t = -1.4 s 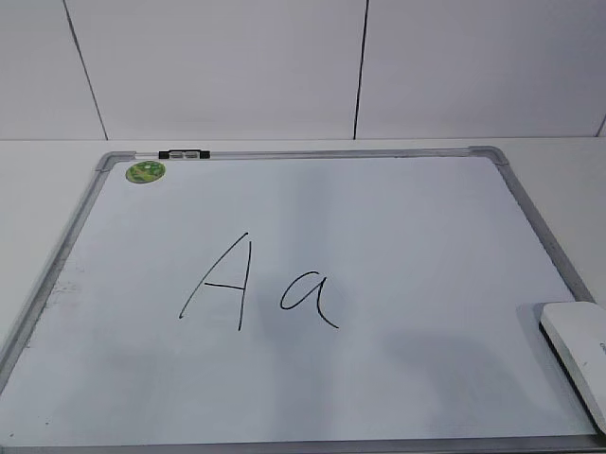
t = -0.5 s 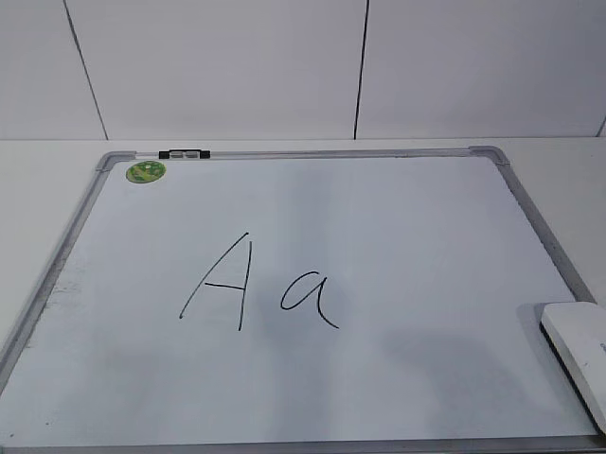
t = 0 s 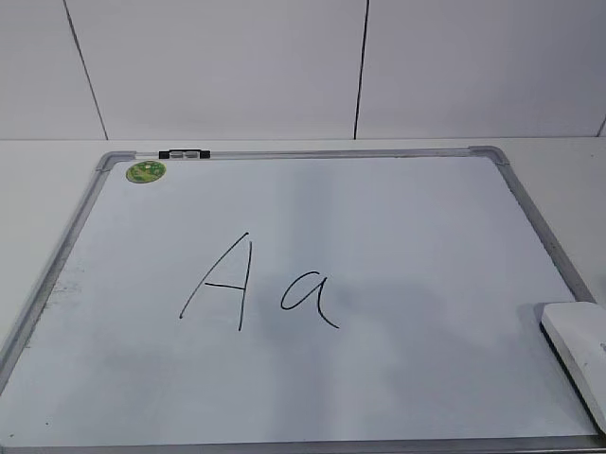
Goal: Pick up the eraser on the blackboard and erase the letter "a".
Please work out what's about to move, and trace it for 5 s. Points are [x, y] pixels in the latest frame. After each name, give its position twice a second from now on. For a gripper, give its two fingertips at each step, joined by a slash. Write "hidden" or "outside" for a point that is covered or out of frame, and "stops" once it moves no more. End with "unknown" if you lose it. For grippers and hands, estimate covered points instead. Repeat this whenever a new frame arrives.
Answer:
white board eraser: [598, 367] [598, 367] [598, 367] [598, 367] [598, 367] [598, 367] [598, 367] [598, 367] [598, 367] [598, 367] [598, 349]
right gripper: outside outside outside [603, 381]/[604, 375] [585, 382]/[604, 376] [570, 380]/[604, 374] [565, 375]/[604, 369] [567, 375]/[604, 368] [568, 375]/[604, 367] [569, 375]/[604, 367] [568, 355]/[604, 347]

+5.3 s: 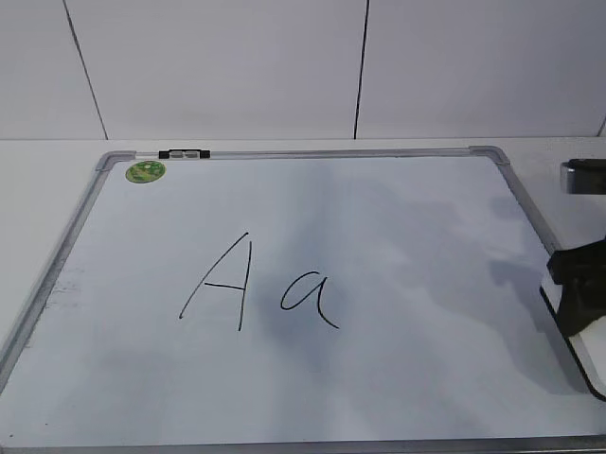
white board eraser: [597, 331] [513, 294] [456, 298] [422, 333] [422, 333] [417, 329] [413, 324] [414, 323] [416, 322] [410, 314] [390, 301]
left gripper: outside outside outside outside outside outside [9, 265]/[0, 270] [40, 277]/[14, 281] [45, 286]/[20, 290] [46, 289]/[27, 291] [45, 289]/[32, 290]
right gripper: [566, 335]/[604, 326] [479, 297]/[543, 281] [422, 306]/[492, 281] [390, 349]/[453, 314] [390, 349]/[453, 314] [386, 346]/[449, 310] [383, 341]/[445, 306] [385, 340]/[446, 305] [387, 340]/[448, 304] [380, 332]/[442, 296] [361, 317]/[421, 282]

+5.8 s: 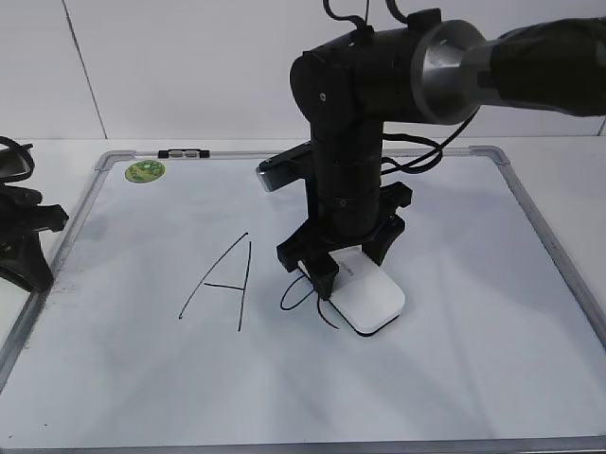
white board eraser: [352, 288] [349, 290] [337, 297] [315, 311] [315, 311] [344, 287] [376, 271] [422, 237] [498, 229] [546, 238] [545, 254]
right gripper: [325, 299]/[377, 266] [322, 300]/[374, 267] [309, 308]/[362, 274] [288, 323]/[341, 285] [289, 323]/[343, 285] [317, 297]/[371, 265] [347, 278]/[402, 251] [389, 239]/[451, 217] [465, 229]/[530, 215] [513, 238]/[581, 228] [513, 256]/[579, 248]

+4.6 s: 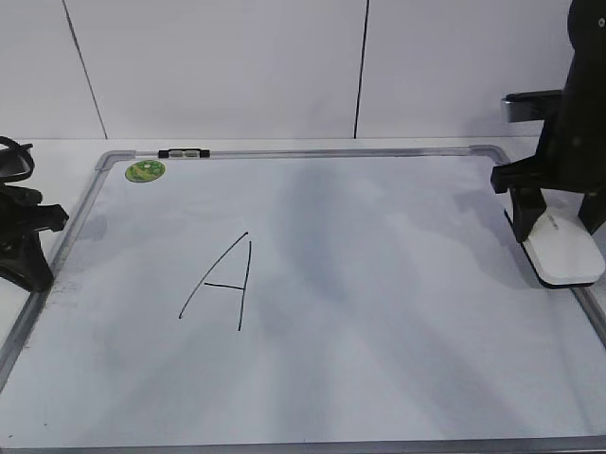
white board eraser: [554, 241] [542, 258] [538, 257] stops
left gripper: [45, 289]/[33, 290] [45, 289]/[33, 290] [45, 289]/[33, 290] [45, 289]/[33, 290] [49, 286]/[26, 289] [33, 246]/[10, 253] [5, 198]/[0, 204] outside outside outside outside
right gripper: [521, 241]/[590, 233] [510, 262]/[575, 254] [506, 260]/[572, 252] [506, 261]/[571, 253] [504, 260]/[573, 252] [506, 231]/[577, 226] [520, 162]/[593, 159] [551, 101]/[604, 98] outside outside outside

